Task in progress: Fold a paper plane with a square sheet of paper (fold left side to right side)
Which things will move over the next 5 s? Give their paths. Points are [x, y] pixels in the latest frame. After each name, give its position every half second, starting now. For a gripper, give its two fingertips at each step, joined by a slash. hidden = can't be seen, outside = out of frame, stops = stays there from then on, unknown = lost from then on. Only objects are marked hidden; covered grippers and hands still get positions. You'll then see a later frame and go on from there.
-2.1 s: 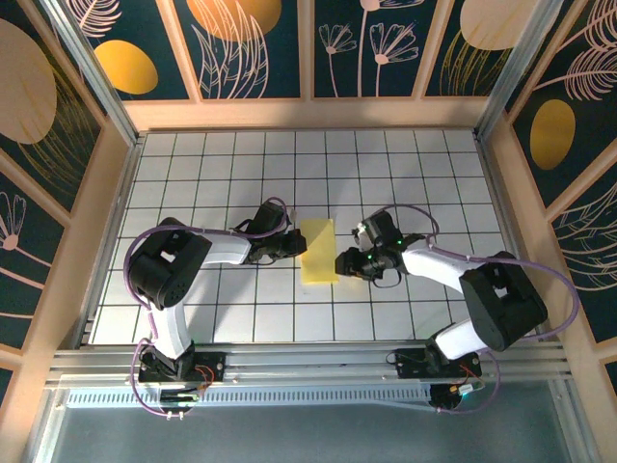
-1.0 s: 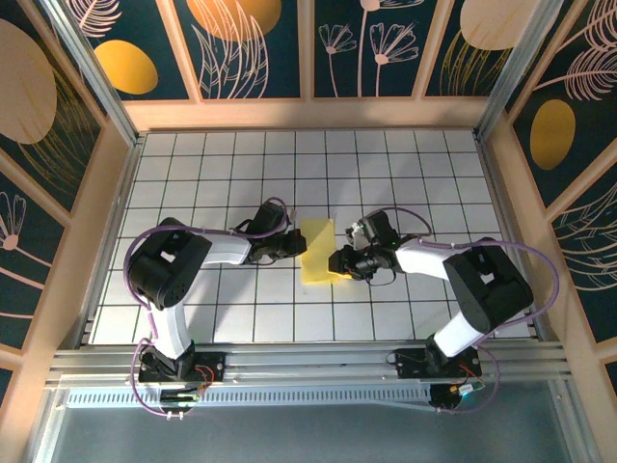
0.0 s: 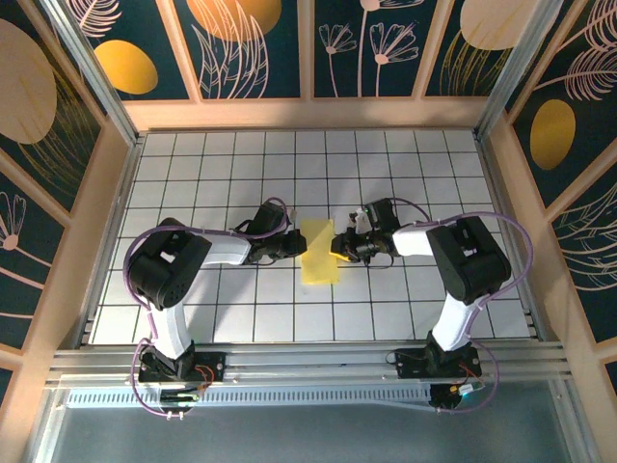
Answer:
robot's left gripper: [305, 247]/[305, 247] [296, 231]/[308, 231] [313, 268]/[334, 280] [320, 266]/[343, 282] [326, 270]/[328, 272] [325, 266]/[325, 266] [321, 271]/[321, 271] [325, 270]/[325, 270] [320, 269]/[320, 269] [311, 265]/[311, 265] [309, 264]/[309, 264]
robot's right gripper: [329, 251]/[333, 254] [329, 250]/[329, 250] [331, 251]/[331, 251] [331, 251]/[331, 251] [331, 253]/[331, 253] [340, 229]/[347, 234] [352, 261]/[352, 261] [336, 285]/[336, 285] stops

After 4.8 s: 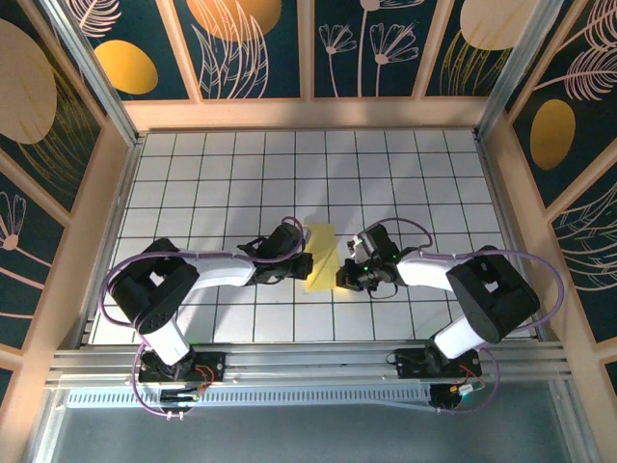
robot's left gripper: [309, 265]/[309, 265] [310, 265]/[310, 265] [309, 264]/[309, 264] [310, 264]/[310, 264] [312, 263]/[312, 263] [312, 263]/[312, 263] [312, 263]/[312, 263] [312, 263]/[312, 263] [308, 260]/[312, 261] [310, 258]/[313, 258] [317, 275]/[317, 275]
robot's right gripper: [337, 284]/[337, 284] [336, 284]/[336, 284] [336, 284]/[336, 284] [336, 284]/[336, 284] [334, 274]/[335, 274] [322, 257]/[322, 257] [319, 262]/[319, 262] stops

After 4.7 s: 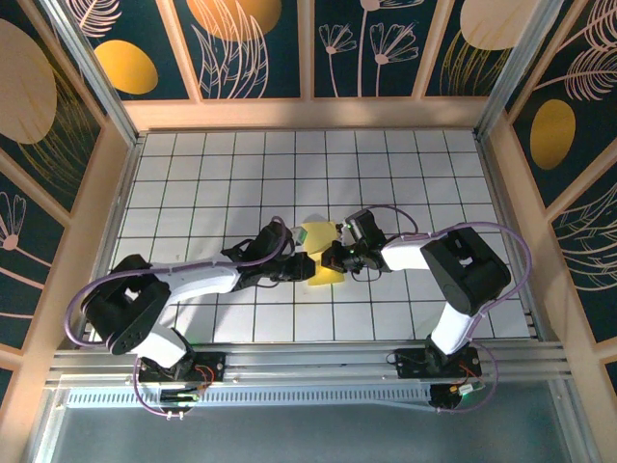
robot's right gripper: [321, 264]/[321, 264] [321, 264]/[321, 264] [321, 264]/[321, 264] [321, 264]/[321, 264] [321, 264]/[321, 264] [320, 261]/[320, 261] [315, 267]/[315, 267] [318, 266]/[318, 266] [333, 252]/[333, 252] [345, 237]/[345, 237] [325, 253]/[326, 253]

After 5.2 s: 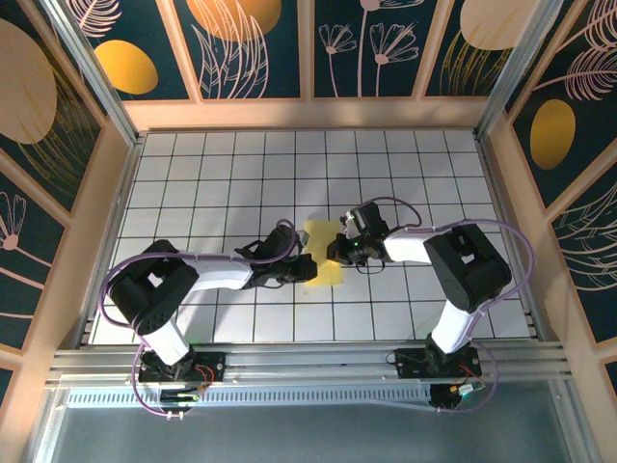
robot's left gripper: [315, 271]/[315, 271] [322, 267]/[322, 267] [321, 269]/[321, 269] [317, 278]/[317, 278] [317, 280]/[317, 280] [314, 287]/[314, 287] [300, 268]/[306, 268] [296, 260]/[309, 257] [307, 254]/[313, 253] [311, 248]/[311, 248] [309, 249]/[309, 249]
robot's right gripper: [327, 257]/[327, 257] [327, 257]/[327, 257] [328, 257]/[328, 257] [328, 258]/[328, 258] [328, 258]/[328, 258] [328, 258]/[328, 258] [326, 244]/[333, 246] [347, 235]/[364, 239] [351, 242]/[368, 247] [341, 251]/[354, 257] [329, 247]/[340, 254]

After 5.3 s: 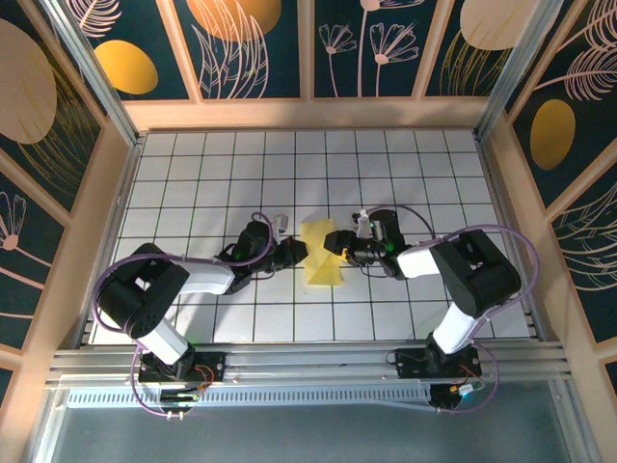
yellow paper: [320, 252] [320, 250] [325, 218] [322, 206] [314, 202] [303, 215] [291, 229] [284, 245] [292, 258] [305, 261] [305, 261]
robot's left gripper: [308, 249]/[308, 249] [305, 250]/[306, 249] [277, 238]/[295, 228] [291, 229]/[300, 220] [306, 221]/[308, 216] [305, 217]/[305, 217] [300, 225]/[300, 225] [281, 252]/[281, 252] [295, 268]/[301, 269] [314, 251]/[332, 250] [272, 239]/[288, 230]
robot's right gripper: [322, 244]/[332, 251] [320, 246]/[323, 249] [328, 225]/[329, 225] [331, 203]/[331, 203] [321, 205]/[321, 205] [328, 206]/[332, 207] [374, 212]/[397, 218] [386, 216]/[411, 224] [384, 217]/[409, 224] [373, 225]/[395, 231] [335, 252]/[336, 252]

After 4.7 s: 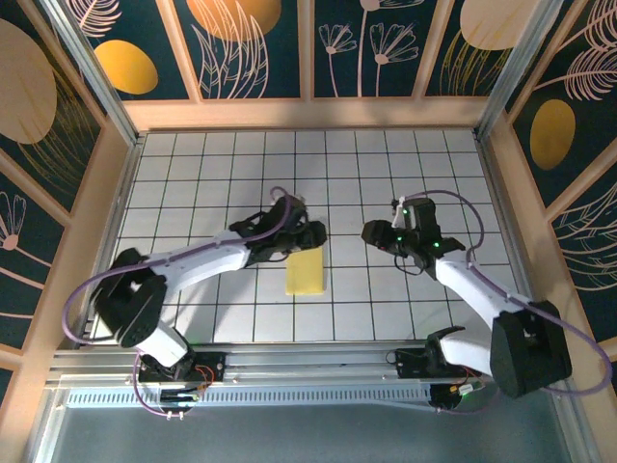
robot's left gripper: [303, 238]/[321, 234] [265, 245]/[280, 235] [268, 251]/[279, 244] [279, 263]/[287, 259] [284, 262]/[291, 259] [290, 263]/[294, 261] [287, 259]/[287, 259] [286, 255]/[286, 255] [290, 252]/[290, 252] stops
robot's right gripper: [363, 232]/[375, 237] [322, 254]/[322, 254] [317, 256]/[317, 257] [317, 256]/[317, 256] [317, 256]/[317, 256] [317, 256]/[317, 256] [317, 256]/[317, 256] [320, 250]/[322, 250] [314, 257]/[328, 253] [302, 300]/[319, 281] [298, 286]/[308, 272]

